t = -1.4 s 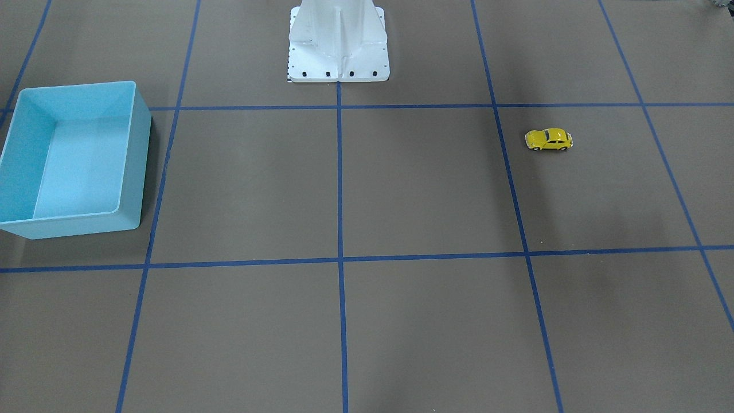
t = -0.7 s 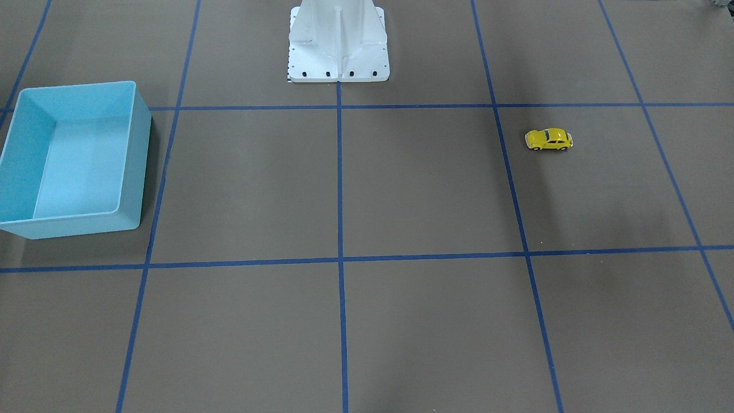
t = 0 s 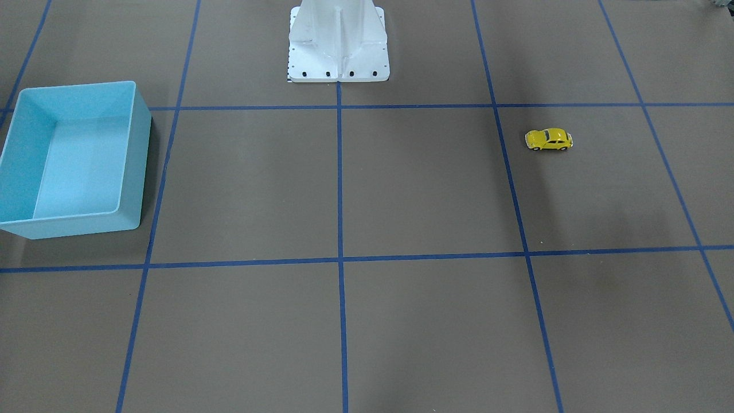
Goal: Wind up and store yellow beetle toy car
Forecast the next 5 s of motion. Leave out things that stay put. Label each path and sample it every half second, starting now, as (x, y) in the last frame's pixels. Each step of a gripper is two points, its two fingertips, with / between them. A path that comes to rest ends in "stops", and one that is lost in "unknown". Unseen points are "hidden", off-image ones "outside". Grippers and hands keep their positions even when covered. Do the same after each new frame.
robot's left gripper: outside outside outside outside (733, 123)/(687, 106) (619, 113)/(585, 82) (553, 120)/(534, 86) (544, 124)/(534, 91) (549, 135)/(540, 104) (552, 140)/(543, 108) (548, 144)/(538, 112)

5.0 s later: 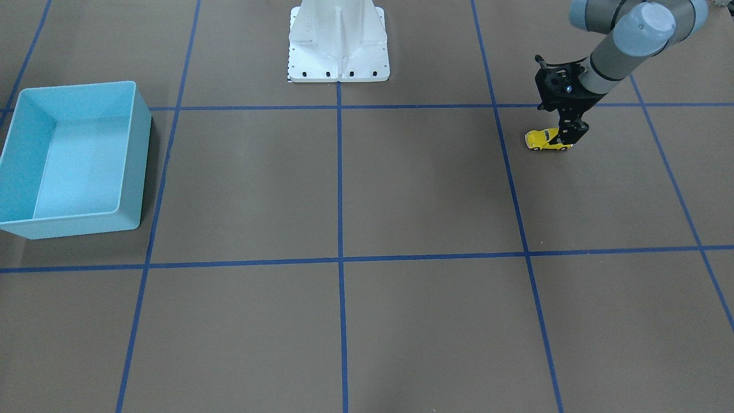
robot's left gripper: (548, 144)/(538, 112) (540, 144)/(531, 113) (539, 147)/(530, 116) (536, 151)/(528, 121) (536, 154)/(528, 124) (538, 155)/(529, 125) (537, 154)/(530, 128) (534, 150)/(530, 133) (532, 149)/(527, 132) (525, 145)/(521, 128) (523, 139)/(520, 122)

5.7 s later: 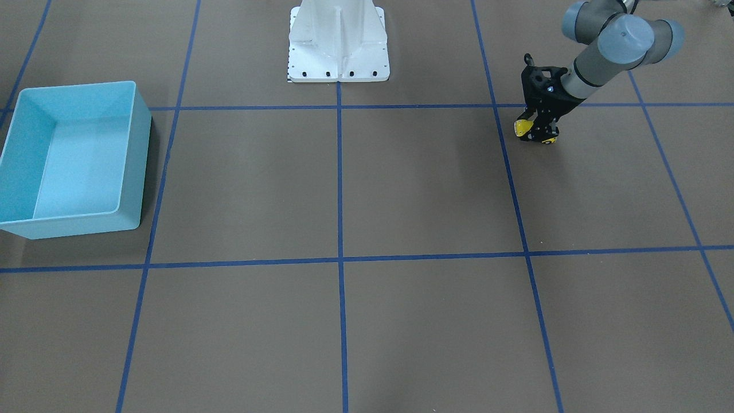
yellow beetle toy car: (536, 132) (543, 134) (551, 137) (561, 138) (570, 139) (580, 140) (589, 140) (596, 140) stops
robot's left gripper: (521, 140)/(518, 123) (529, 144)/(526, 127) (536, 147)/(533, 130) (544, 148)/(540, 131) (556, 148)/(553, 131) (567, 148)/(563, 131) (574, 150)/(571, 133) (582, 150)/(578, 133) (587, 149)/(583, 133) (591, 150)/(587, 133) (596, 151)/(590, 130)

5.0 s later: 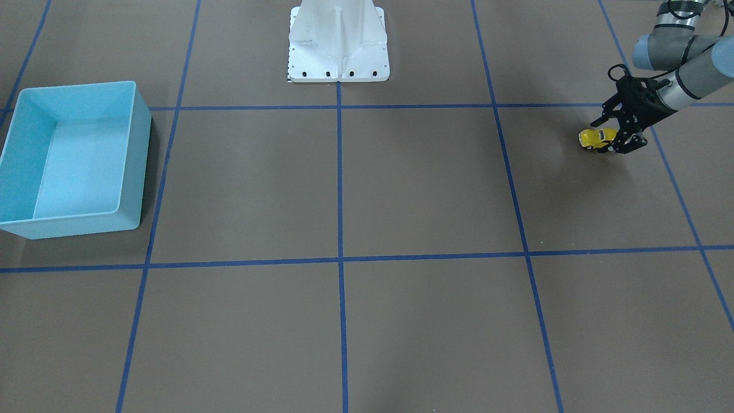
yellow beetle toy car: (602, 140) (471, 132) (340, 124) (257, 121) (189, 119) (178, 118) (178, 118) (178, 118) hidden hidden hidden
robot's left gripper: (595, 151)/(590, 130) (603, 153)/(595, 123) (604, 154)/(595, 124) (609, 155)/(599, 125) (613, 157)/(601, 126) (626, 159)/(607, 129) (652, 165)/(626, 136) (687, 161)/(653, 137) (708, 155)/(670, 136) (725, 142)/(685, 127) outside/(700, 115)
robot's right gripper: outside outside outside outside outside outside outside (38, 195)/outside (131, 171)/(98, 209) (184, 141)/(170, 180) (190, 123)/(187, 161)

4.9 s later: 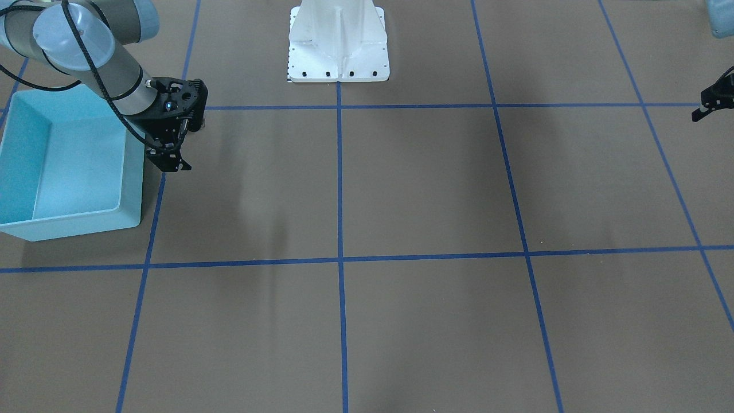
yellow beetle toy car: hidden hidden (178, 118) (178, 118) (178, 118) (178, 118) (178, 118) (178, 118) (180, 115) (165, 117) (123, 133)
robot's left gripper: outside/(696, 118) outside/(712, 108) outside/(726, 105) outside/(728, 108) outside/(728, 110) outside/(729, 105) stops
robot's right gripper: (193, 127)/(187, 165) (183, 113)/(182, 148) (181, 92)/(185, 125) (179, 88)/(183, 120) (178, 88)/(176, 120) (182, 91)/(182, 122) (178, 96)/(179, 126) (175, 100)/(177, 130) (177, 107)/(177, 127) (183, 97)/(182, 113) (153, 92)/(152, 109)

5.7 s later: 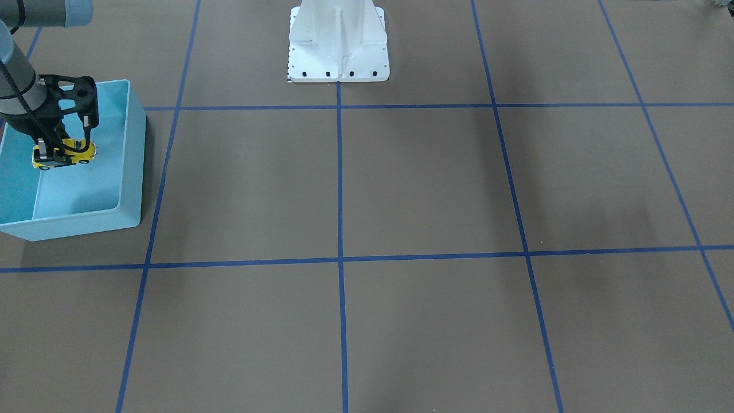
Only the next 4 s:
yellow beetle toy car: (64, 154) (70, 158) (75, 163) (81, 167) (86, 171) stops
robot's right gripper: (64, 141)/(65, 160) (68, 163)/(69, 181) (73, 160)/(74, 179) (76, 155)/(77, 173) (75, 136)/(77, 173) (38, 127)/(30, 169) outside outside outside

